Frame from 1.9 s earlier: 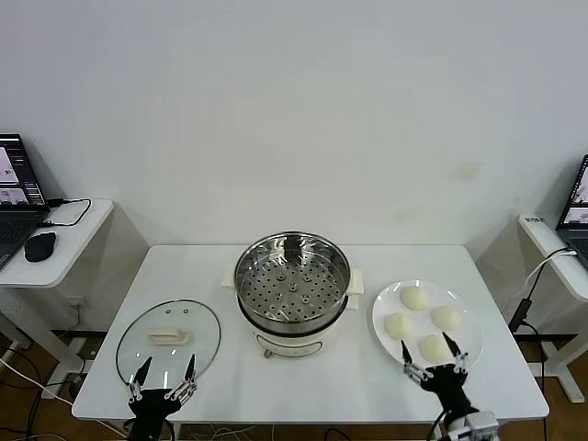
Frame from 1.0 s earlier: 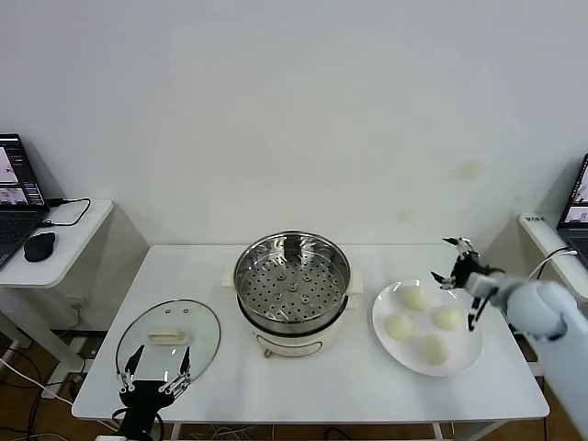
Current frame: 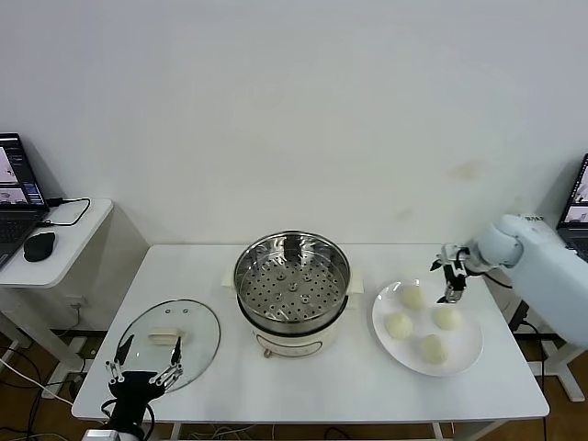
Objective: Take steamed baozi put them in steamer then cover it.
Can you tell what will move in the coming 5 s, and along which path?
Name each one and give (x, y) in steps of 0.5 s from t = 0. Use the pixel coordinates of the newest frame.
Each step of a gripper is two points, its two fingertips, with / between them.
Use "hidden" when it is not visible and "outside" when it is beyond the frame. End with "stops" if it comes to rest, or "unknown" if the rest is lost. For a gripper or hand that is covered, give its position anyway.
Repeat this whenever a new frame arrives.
white steamed baozi: (414, 298) (414, 298) (414, 296) (414, 291) (414, 286) (388, 278) (345, 268) (301, 257) (293, 257) stops
robot's left gripper: (131, 335)/(177, 337) (127, 335)/(174, 336) (127, 333)/(174, 335) (126, 334)/(173, 335) (126, 332)/(173, 333) (129, 327)/(176, 329) (120, 321)/(168, 323) (112, 317)/(161, 317) (111, 316)/(160, 317) (114, 315)/(164, 315) (112, 308)/(161, 309)
robot's right gripper: (428, 277)/(434, 307) (425, 284)/(431, 313) (421, 286)/(426, 314) (419, 289)/(422, 310) (419, 276)/(423, 298) (397, 225)/(404, 249) (320, 216)/(334, 239) (287, 245)/(307, 261) (287, 250)/(308, 263) (284, 240)/(312, 258) (339, 215)/(359, 246)

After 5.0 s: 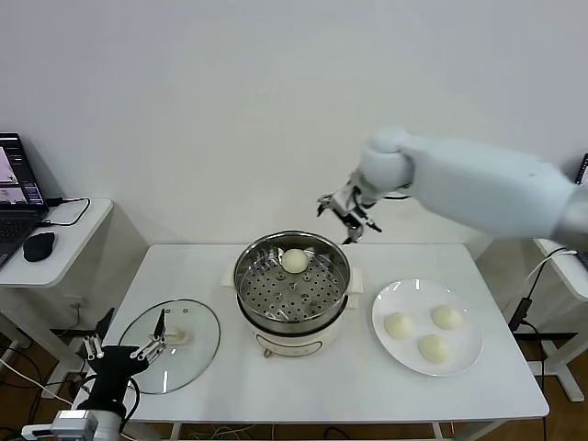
white steamed baozi: (399, 326) (399, 326) (399, 326) (399, 326) (399, 326) (398, 325) (407, 308) (402, 265) (347, 249) (287, 265) (263, 277)
robot's left gripper: (112, 308)/(161, 309) (106, 302)/(155, 304) (100, 306)/(150, 307) (97, 307)/(147, 308) (96, 308)/(146, 308) (97, 308)/(147, 309) (96, 306)/(146, 306) (98, 300)/(149, 301) (94, 295)/(145, 295) stops
robot's right gripper: (339, 215)/(359, 246) (406, 248)/(419, 284) (422, 283)/(433, 317) (414, 303)/(423, 336) (399, 310)/(407, 342) (396, 313)/(402, 339) (407, 300)/(412, 323) (407, 243)/(412, 268) (331, 235)/(337, 262) (276, 260)/(279, 286) (261, 267)/(261, 291)

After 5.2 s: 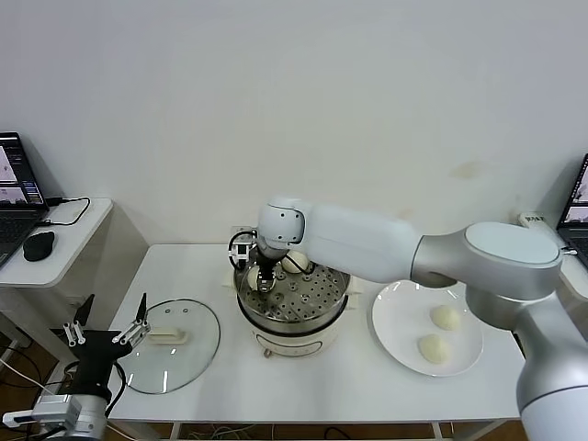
white steamed baozi: (434, 348) (434, 348) (434, 348) (434, 348) (434, 348) (434, 348) (434, 348) (435, 331) (437, 314) (426, 297) (365, 278)
robot's left gripper: (91, 294)/(142, 294) (91, 293)/(142, 292) (98, 293)/(149, 294) (103, 300)/(153, 300) (101, 306)/(151, 306) (101, 306)/(151, 307) (100, 306)/(150, 307) (101, 307)/(151, 307) (100, 304)/(150, 304) (101, 299)/(152, 301) (97, 299)/(148, 299)
robot's right gripper: (262, 265)/(261, 292) (297, 238)/(299, 271) (386, 241)/(394, 277) (437, 283)/(449, 318) (448, 311)/(460, 346) (444, 325)/(454, 360) (437, 331)/(445, 365) (432, 336)/(438, 363) (438, 322)/(443, 347) (432, 268)/(437, 295) (356, 227)/(365, 254)

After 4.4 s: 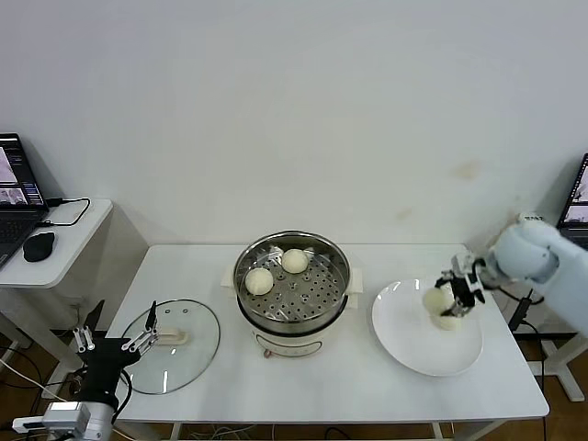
white steamed baozi: (438, 300) (377, 282) (316, 263) (294, 296) (290, 308) stops
white steamed baozi: (447, 318) (447, 318) (447, 318) (447, 318) (447, 318) (447, 318) (447, 318) (447, 318) (447, 318) (447, 317) (442, 302)
robot's left gripper: (102, 300)/(152, 301) (99, 299)/(150, 299) (88, 299)/(140, 298) (81, 298)/(134, 296) (82, 297)/(135, 295) (83, 293)/(136, 292) (92, 290)/(144, 290) (90, 291)/(142, 292) stops
robot's right gripper: (436, 283)/(441, 309) (375, 226)/(383, 254) (306, 256)/(323, 281) (281, 295)/(306, 311) (278, 293)/(310, 310) (325, 243)/(350, 272) (417, 252)/(431, 287) (457, 291)/(466, 324) (454, 302)/(462, 334) (447, 305)/(452, 331) (450, 298)/(454, 316)

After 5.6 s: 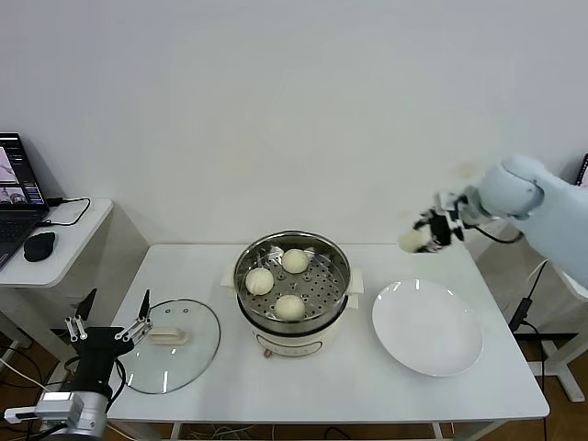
white steamed baozi: (413, 240) (334, 252) (324, 277) stops
robot's left gripper: (94, 289)/(146, 290) (92, 289)/(144, 289) (90, 290)/(142, 290) (93, 290)/(145, 290) (91, 291)/(143, 290) (97, 295)/(147, 294) (102, 297)/(147, 308) (135, 320)/(148, 343) (155, 323)/(159, 346) (160, 311)/(163, 333) (162, 302)/(166, 324)
robot's right gripper: (411, 230)/(413, 251) (337, 244)/(338, 265) (326, 271)/(325, 291) (327, 261)/(325, 291) (334, 224)/(324, 258) (364, 199)/(336, 225) (458, 264)/(420, 269) (529, 311)/(484, 306) (558, 330)/(509, 320) (569, 338)/(519, 327) (573, 342)/(522, 330)

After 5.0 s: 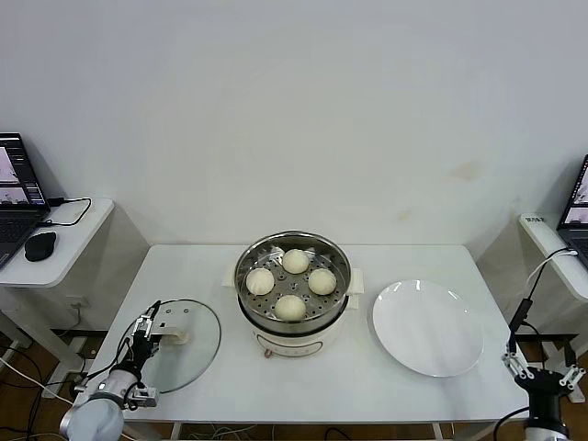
glass lid with cream handle: (168, 346) (167, 342) (148, 325) (143, 295) (191, 267) (249, 258) (281, 264) (291, 271) (293, 275) stops
robot's left gripper: (162, 302)/(166, 324) (163, 306)/(166, 316) (148, 300)/(149, 302) (117, 260)/(119, 262) (177, 232)/(178, 234) (248, 222)/(249, 224) (277, 227)/(277, 229) (287, 235)/(287, 237) (290, 239)/(290, 241) (300, 241)/(300, 243) (307, 236)/(308, 253)
robot's right gripper: (573, 342)/(522, 330) (571, 340)/(520, 329) (562, 336)/(512, 326) (547, 333)/(498, 326) (529, 332)/(482, 326) (515, 328)/(470, 322) (512, 328)/(466, 323) (509, 328)/(464, 323) (507, 329)/(462, 324) (513, 335)/(467, 329) (521, 340)/(474, 334)

